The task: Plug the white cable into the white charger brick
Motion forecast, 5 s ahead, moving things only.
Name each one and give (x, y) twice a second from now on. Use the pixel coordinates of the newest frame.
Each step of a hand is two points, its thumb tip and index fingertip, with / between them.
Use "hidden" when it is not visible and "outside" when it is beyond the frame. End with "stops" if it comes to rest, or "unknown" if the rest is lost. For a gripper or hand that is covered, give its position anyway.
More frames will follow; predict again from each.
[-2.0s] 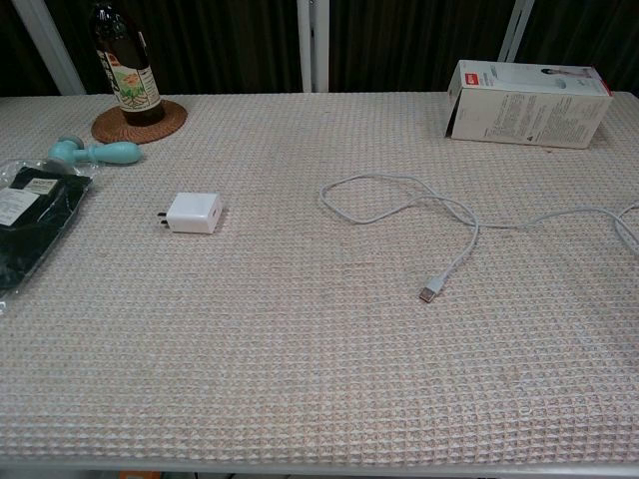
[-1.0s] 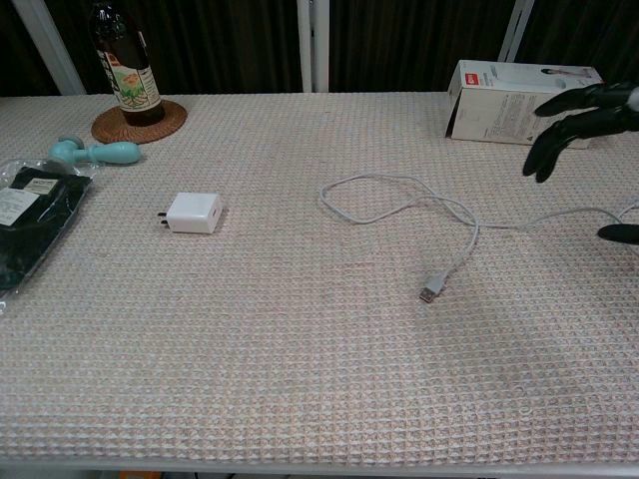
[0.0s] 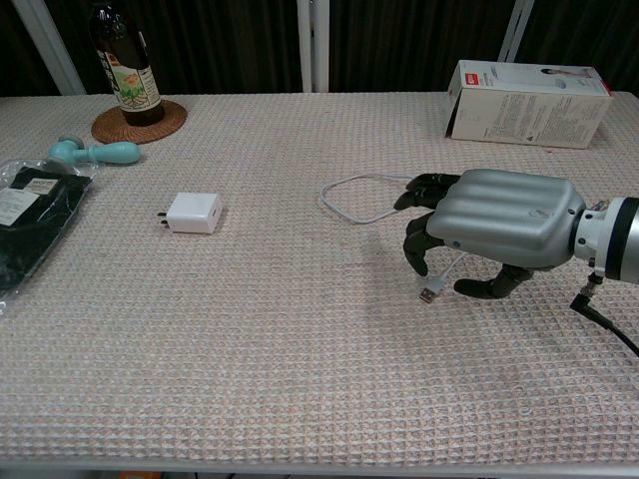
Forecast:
white USB cable: (469, 218) (469, 218) (469, 218) (470, 214) (472, 206) (484, 194) (493, 188) stops
left robot hand: outside outside outside outside outside (146, 228)/(181, 165) (170, 232)/(195, 177) (179, 233)/(192, 188) (187, 232)/(192, 196) (189, 230)/(191, 197) (192, 222)/(190, 189)
right robot hand: (455, 286)/(423, 274) (449, 290)/(420, 279) (444, 290)/(423, 282) (450, 267)/(437, 260) (473, 210)/(462, 201) (518, 140)/(508, 129) (546, 111)/(536, 98) (550, 116)/(540, 103) stops

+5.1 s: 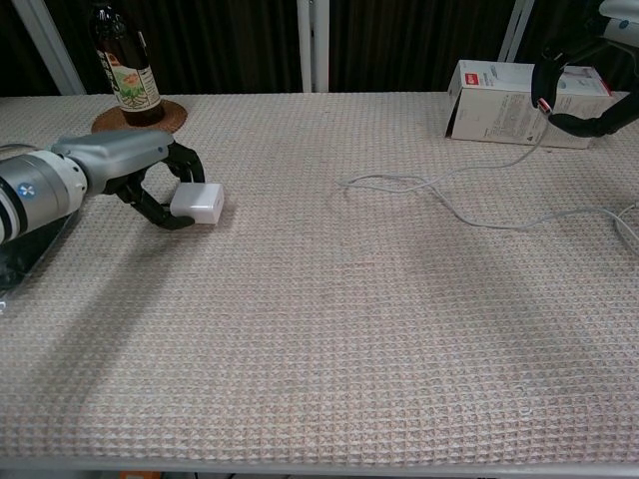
white charger brick: (197, 203) (209, 167) (218, 120) (236, 101) (247, 96) (250, 98) (249, 104) (253, 106) (255, 109) (218, 151) (222, 206)
white USB cable: (493, 192) (474, 193) (456, 192) (446, 189) (443, 189) (442, 190) (442, 190) (442, 191) (442, 192) (435, 197) (435, 204)
left robot hand: (193, 221)/(190, 188) (210, 185)/(194, 153) (222, 140)/(197, 106) (240, 121)/(210, 89) (251, 117)/(221, 84) (253, 120)/(226, 85) (249, 128)/(227, 90) (253, 130)/(231, 91) (255, 133)/(233, 95) (217, 172)/(201, 134) (196, 213)/(202, 167)
right robot hand: (550, 118)/(540, 106) (456, 122)/(447, 112) (357, 121)/(348, 111) (307, 107)/(305, 97) (296, 104)/(298, 93) (291, 106)/(287, 95) (288, 112)/(284, 99) (285, 115)/(283, 102) (293, 123)/(290, 104) (374, 129)/(367, 66) (487, 117)/(473, 44)

